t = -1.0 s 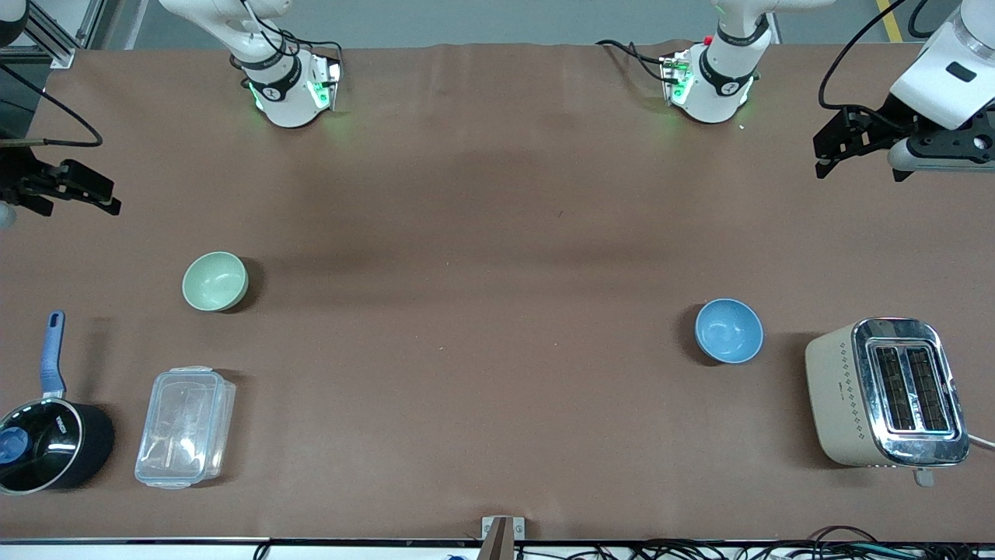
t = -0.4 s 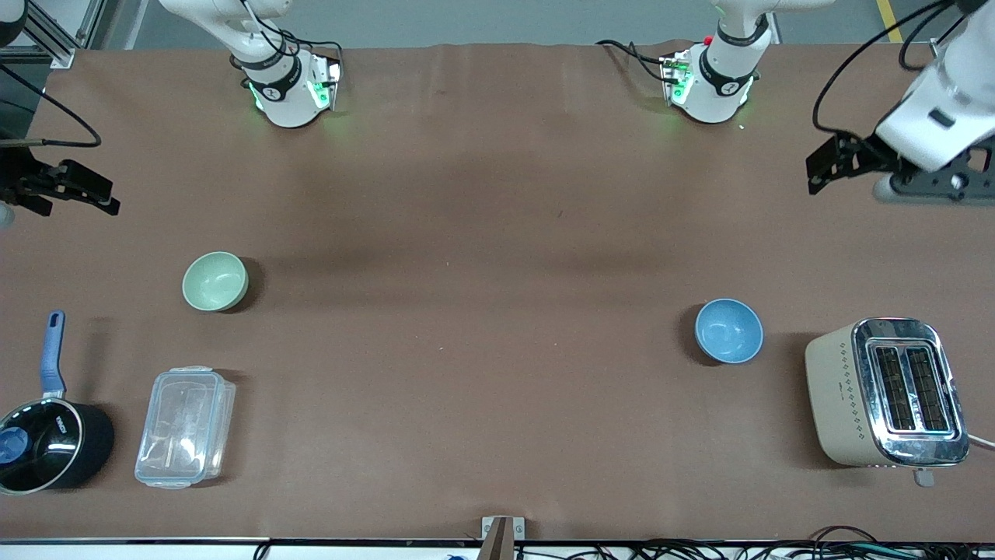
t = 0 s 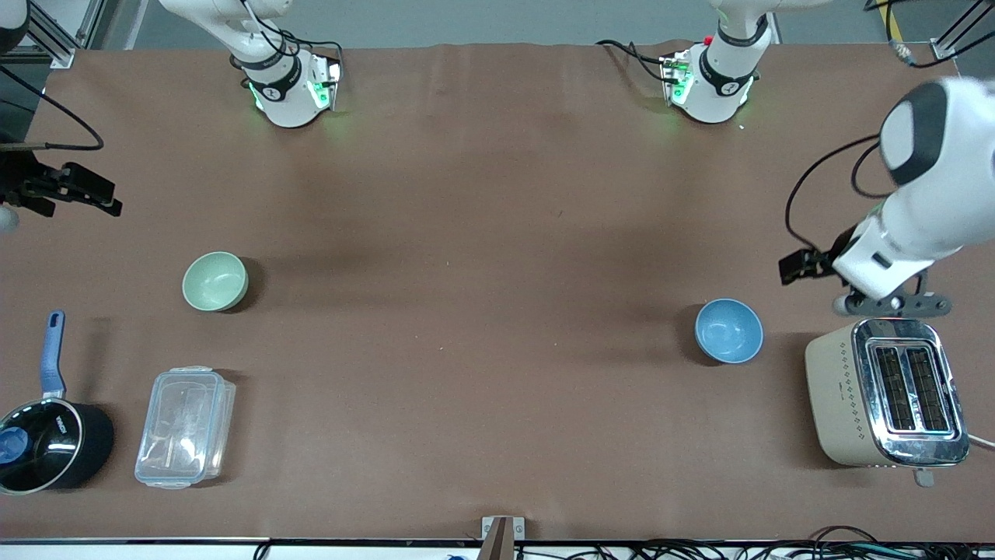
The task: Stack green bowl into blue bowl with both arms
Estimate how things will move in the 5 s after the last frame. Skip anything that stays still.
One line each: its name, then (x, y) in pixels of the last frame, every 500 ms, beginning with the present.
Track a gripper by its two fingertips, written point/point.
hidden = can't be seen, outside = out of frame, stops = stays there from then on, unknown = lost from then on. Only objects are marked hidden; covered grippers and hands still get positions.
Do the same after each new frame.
green bowl: (215, 282) (215, 282) (215, 282) (217, 282) (219, 282) (222, 282) (229, 286) (299, 280) (396, 258) (456, 246) (461, 256)
blue bowl: (729, 331) (729, 331) (728, 331) (701, 324) (675, 316) (617, 298) (504, 269) (483, 271) stops
robot's left gripper: (786, 279)/(842, 280) (750, 317)/(797, 318) (740, 332)/(779, 331) (745, 334)/(760, 334) (745, 331)/(747, 331) (646, 294)/(648, 293) (532, 260)/(534, 260) (508, 262)/(510, 262) (499, 277)/(522, 270) (596, 283)/(645, 265) (709, 265)/(769, 253)
robot's right gripper: (55, 211)/(117, 210) (75, 226)/(126, 230) (113, 252)/(157, 254) (153, 280)/(188, 278) (179, 287)/(205, 283) (205, 285)/(210, 284) (210, 288)/(211, 288) (280, 277)/(281, 277) (379, 261)/(381, 262) (433, 244)/(435, 244) (439, 256)/(441, 256)

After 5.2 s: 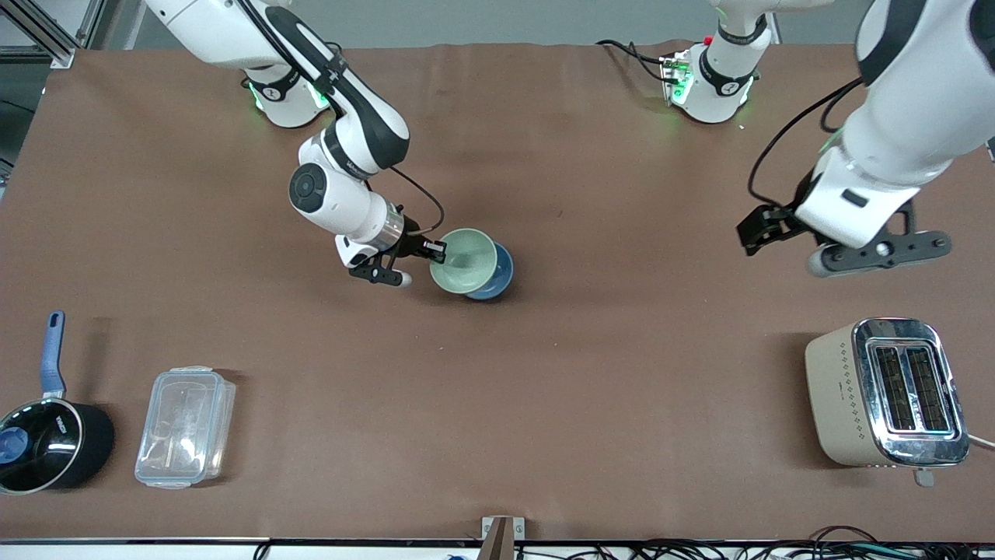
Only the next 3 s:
robot's left gripper: (751, 250)/(815, 240) (793, 214)/(865, 212) (828, 185)/(896, 185) (822, 176)/(890, 176) (819, 172)/(888, 173) (817, 172)/(885, 173) (825, 171)/(894, 172)
robot's right gripper: (440, 259)/(442, 259) (449, 261)/(451, 261) (445, 265)/(460, 268) (355, 268)/(396, 274) (225, 281)/(274, 286) (131, 252)/(188, 256) (16, 209)/(83, 215)

